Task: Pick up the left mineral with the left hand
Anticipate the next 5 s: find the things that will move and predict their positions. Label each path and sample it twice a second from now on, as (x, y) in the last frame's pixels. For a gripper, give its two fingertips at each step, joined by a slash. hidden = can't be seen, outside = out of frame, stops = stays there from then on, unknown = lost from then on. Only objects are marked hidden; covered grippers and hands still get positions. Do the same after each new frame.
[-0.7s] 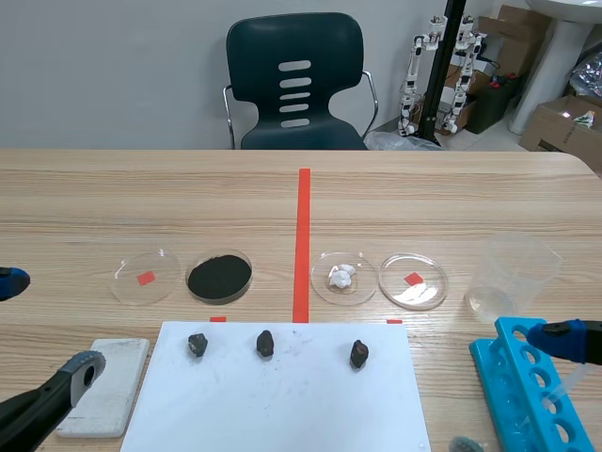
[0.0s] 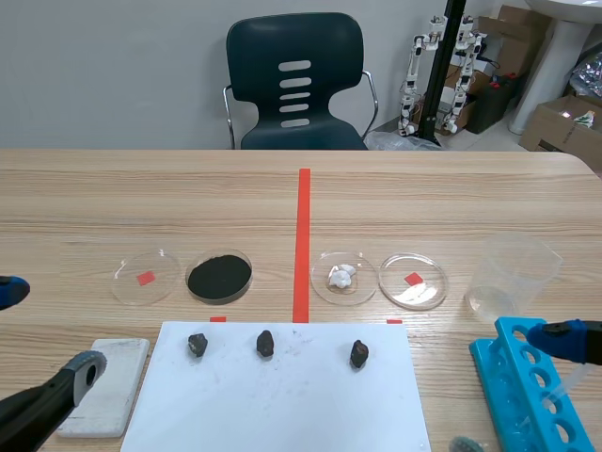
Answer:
dark grey mineral: (198, 345) hidden hidden (198, 345) (198, 345) (198, 345) (198, 345) (198, 345) (198, 345) (198, 344) (195, 309)
robot's left gripper: outside/(66, 373) (107, 359)/(177, 388) (172, 330)/(251, 335) (174, 323)/(252, 324) (178, 330)/(250, 332) (165, 346)/(236, 352) (155, 342)/(225, 347) (170, 348)/(210, 350) (181, 348)/(200, 350) (183, 348)/(198, 349) (178, 309)/(192, 309)

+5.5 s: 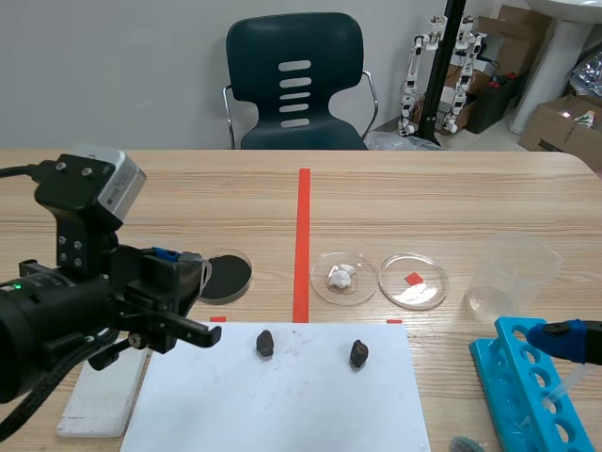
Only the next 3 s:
dark grey mineral: (191, 266) (164, 305) (161, 310) (158, 315) stops
robot's left gripper: (170, 275)/(185, 279) (138, 325)/(154, 335) (130, 340)/(146, 353) stops

